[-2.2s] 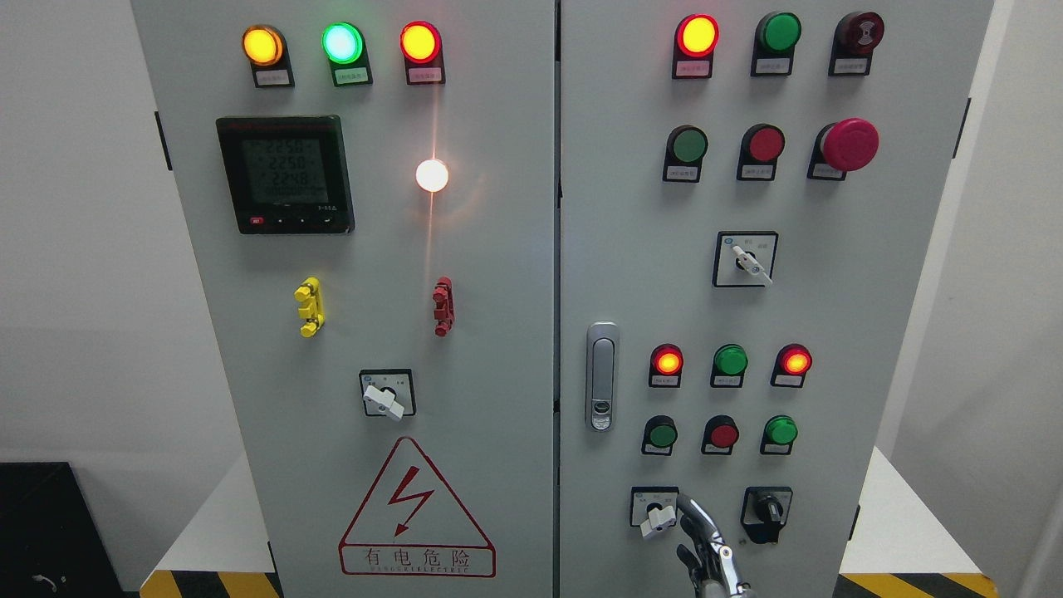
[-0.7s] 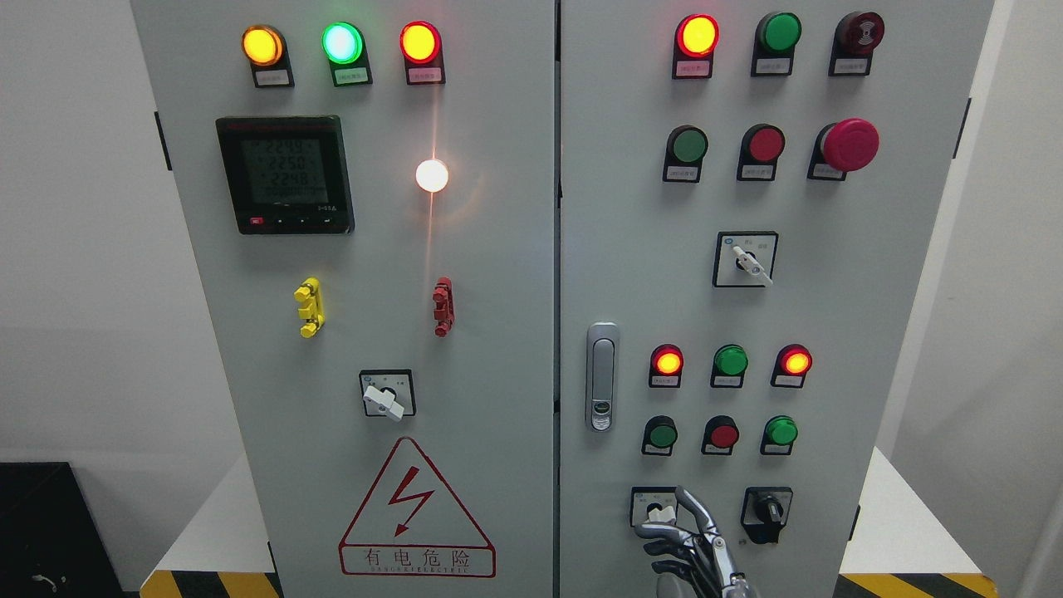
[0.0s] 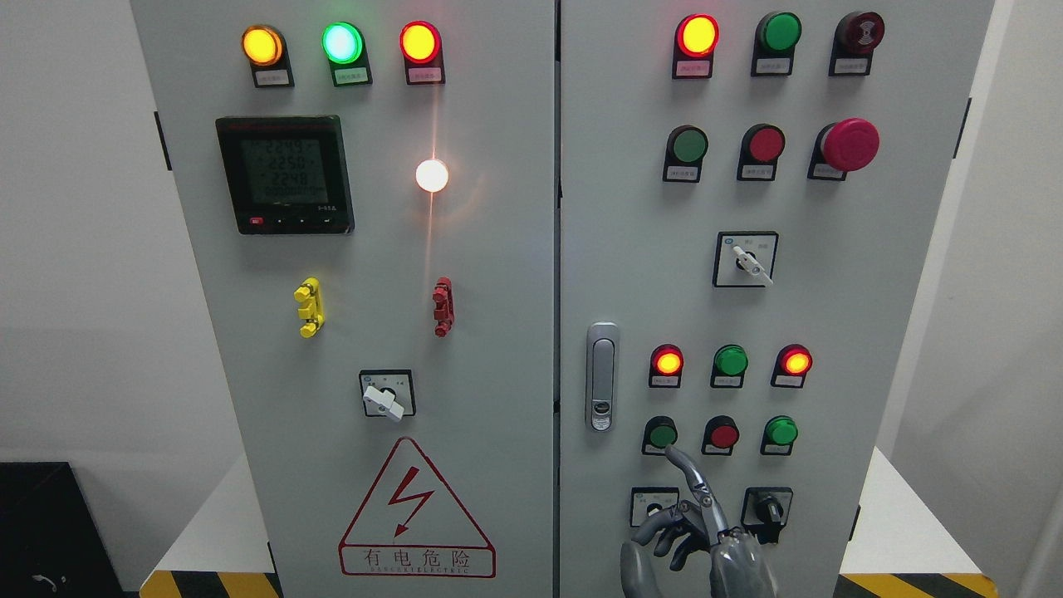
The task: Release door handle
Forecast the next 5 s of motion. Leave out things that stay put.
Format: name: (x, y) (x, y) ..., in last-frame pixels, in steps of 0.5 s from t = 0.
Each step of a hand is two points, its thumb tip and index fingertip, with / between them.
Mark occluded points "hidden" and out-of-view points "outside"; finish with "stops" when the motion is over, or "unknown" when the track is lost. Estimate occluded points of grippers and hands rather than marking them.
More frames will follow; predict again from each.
right robot hand: (630, 545)/(669, 450) (619, 523)/(663, 424) (613, 506)/(658, 407) (602, 501)/(648, 403) (586, 504)/(629, 406) (576, 505)/(613, 411) (575, 500)/(609, 410) stops

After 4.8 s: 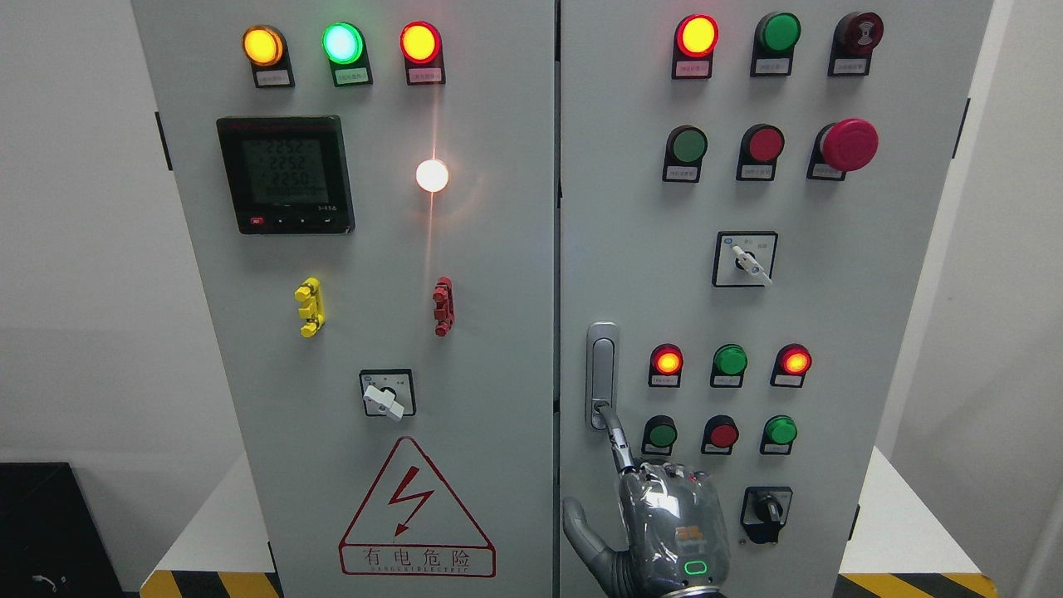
robot's right hand: (598, 507) (598, 510) (596, 511) (596, 513) (597, 514) (596, 521) stops

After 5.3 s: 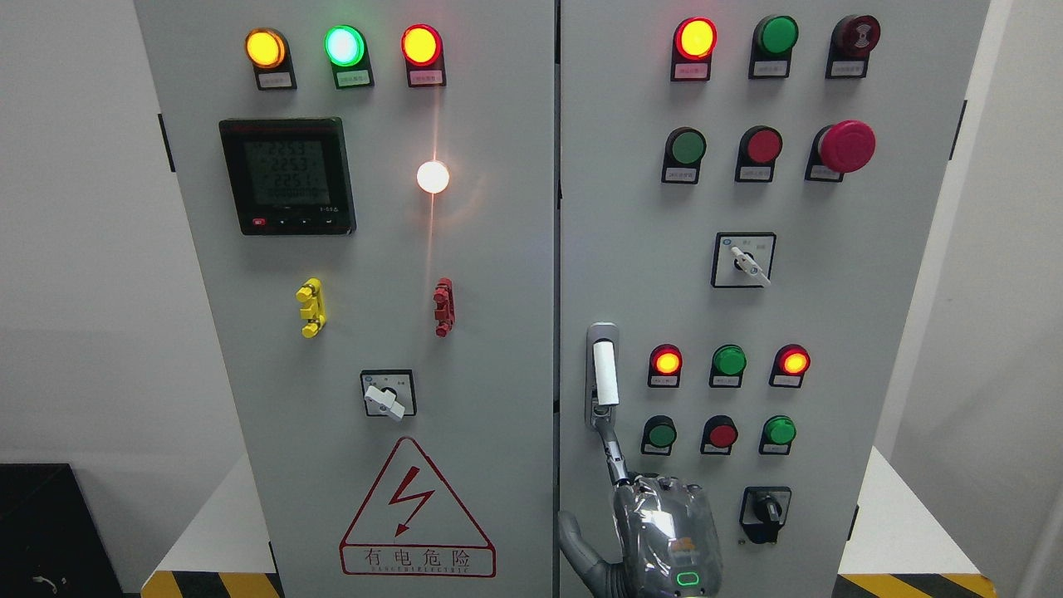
right robot hand: (565, 513)/(601, 414) (565, 509)/(603, 414) (566, 504)/(604, 414) (568, 503)/(605, 423) (571, 501)/(605, 437) (576, 498)/(611, 468) (576, 484)/(624, 479) (576, 467)/(635, 484) (576, 441)/(636, 460) (576, 424)/(636, 443) (577, 412)/(636, 432)

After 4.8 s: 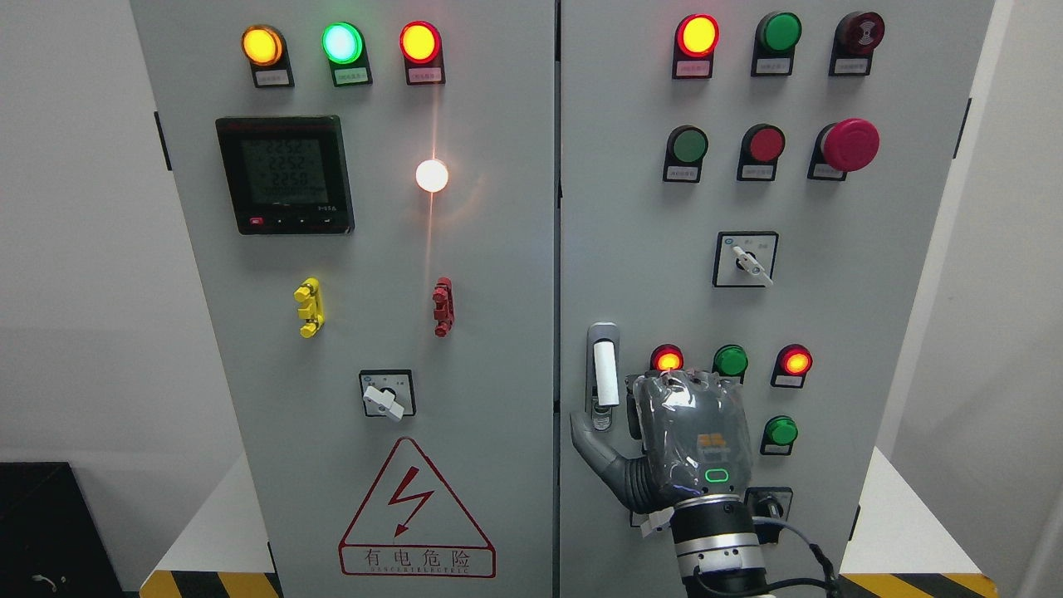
right robot hand: (576, 415)/(636, 434) (578, 407)/(636, 429) (583, 401)/(637, 427) (587, 400)/(639, 427) (590, 399)/(640, 427) (591, 399)/(642, 427) (593, 398)/(643, 427) (595, 397)/(646, 427) (598, 397)/(649, 427) (601, 396)/(653, 425) (605, 395)/(657, 423)

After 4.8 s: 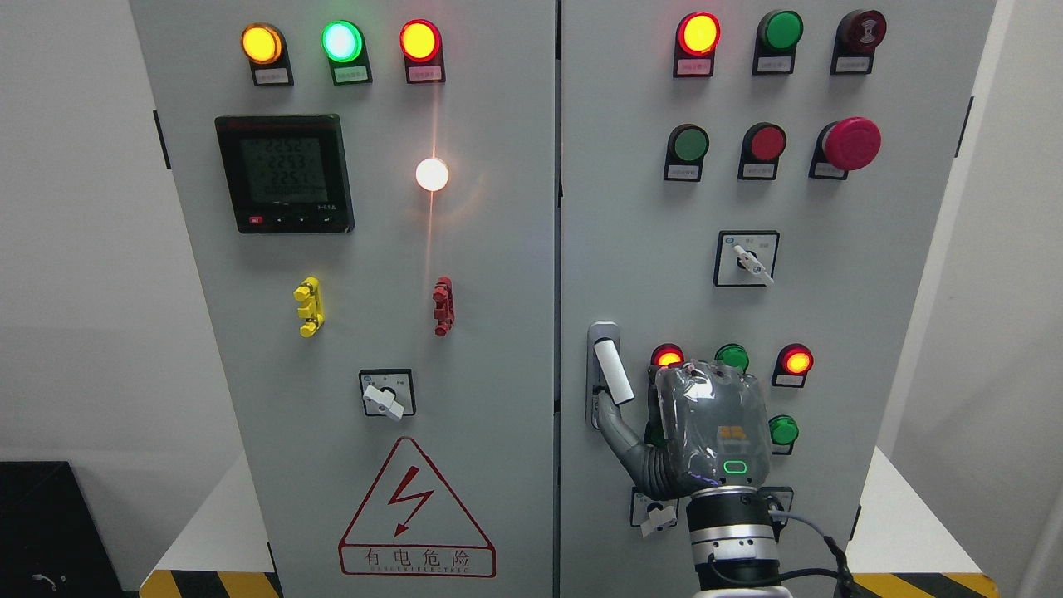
right robot hand: (603, 395)/(656, 424) (607, 394)/(659, 422) (611, 392)/(661, 421) (614, 390)/(663, 420) (617, 388)/(667, 420) (623, 385)/(670, 418) (626, 382)/(673, 417) (630, 378)/(677, 415) stops

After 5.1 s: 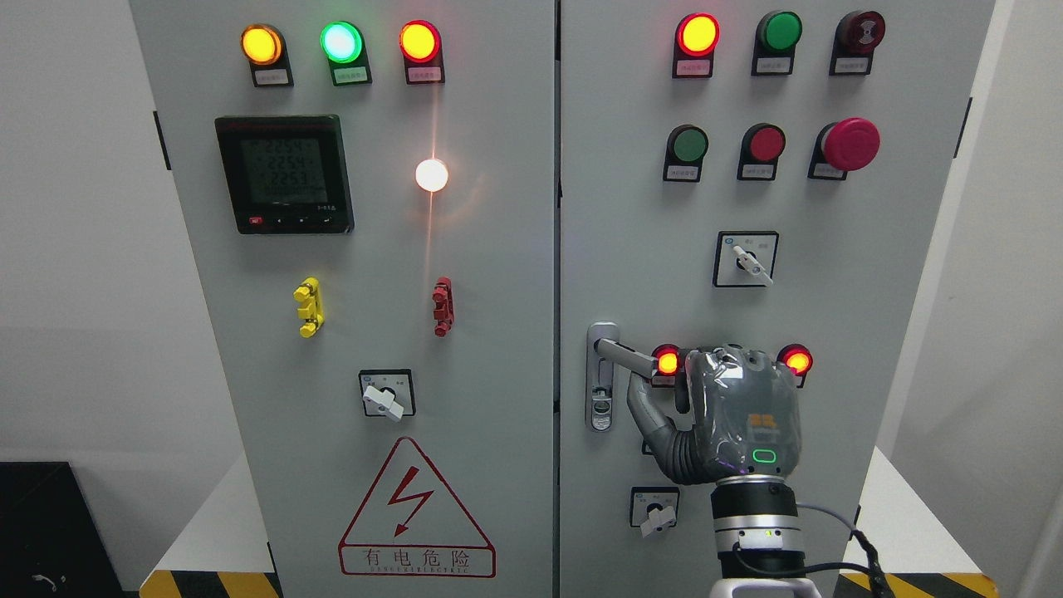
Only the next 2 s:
right robot hand: (636, 374)/(683, 409) (638, 372)/(684, 407) (640, 379)/(684, 414) (643, 443)/(681, 455) (646, 510)/(674, 447)

